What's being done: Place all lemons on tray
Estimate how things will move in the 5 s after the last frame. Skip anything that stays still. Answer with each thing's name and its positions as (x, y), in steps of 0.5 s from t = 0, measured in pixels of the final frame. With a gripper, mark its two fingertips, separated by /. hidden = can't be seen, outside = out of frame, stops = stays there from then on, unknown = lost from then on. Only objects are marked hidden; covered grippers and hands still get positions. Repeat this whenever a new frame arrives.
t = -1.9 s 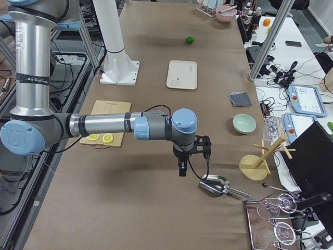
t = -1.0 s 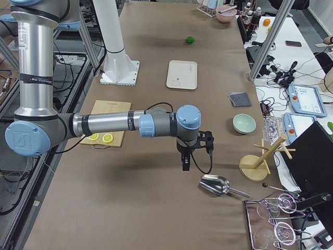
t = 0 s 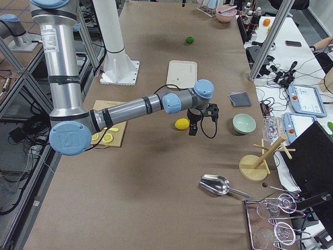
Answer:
yellow lemon: (182, 124) (182, 124) (182, 124) (182, 124) (182, 124) (182, 124) (182, 124) (183, 118) (189, 103) (191, 92) (188, 87)
green lime: (190, 40) (190, 40) (190, 40) (190, 40) (190, 40) (191, 36) (193, 30) (194, 19) (194, 17) (192, 23) (190, 32)
right gripper: (192, 135)/(193, 133) (190, 131)/(192, 129) (189, 127)/(190, 124) (187, 126)/(189, 122) (185, 127)/(187, 123) (184, 128)/(186, 123) (183, 128)/(185, 122) (185, 123)/(186, 116) (192, 107)/(190, 102) (194, 96)/(191, 90) (191, 91)/(189, 85)
left gripper: (183, 7)/(184, 5) (186, 17)/(186, 16) (188, 28)/(189, 26) (190, 36)/(191, 34) (190, 41)/(191, 38) (191, 37)/(192, 34) (193, 30)/(194, 28) (194, 20)/(195, 18) (194, 18)/(195, 15) (192, 24)/(193, 21) (190, 33)/(191, 30)

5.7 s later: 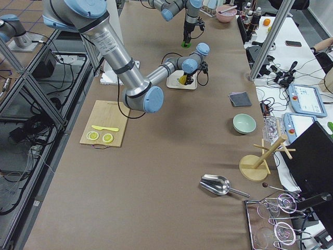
green lime: (186, 45) hidden hidden hidden (179, 66) (178, 69) (176, 71) stops
right gripper: (187, 84)/(186, 78) (189, 85)/(188, 79) (193, 86)/(192, 81) (201, 90)/(200, 86) (204, 102)/(204, 99) (198, 120)/(199, 117) (192, 139)/(193, 136) (191, 152)/(192, 149) (193, 164)/(193, 161) (194, 175)/(194, 172) (193, 175)/(193, 172)
left gripper: (186, 46)/(187, 43) (184, 55)/(185, 52) (182, 62)/(183, 59) (180, 65)/(181, 62) (180, 66)/(181, 63) (183, 64)/(184, 61) (186, 61)/(187, 58) (186, 48)/(187, 46) (185, 31)/(186, 29) (184, 15)/(185, 12) outside

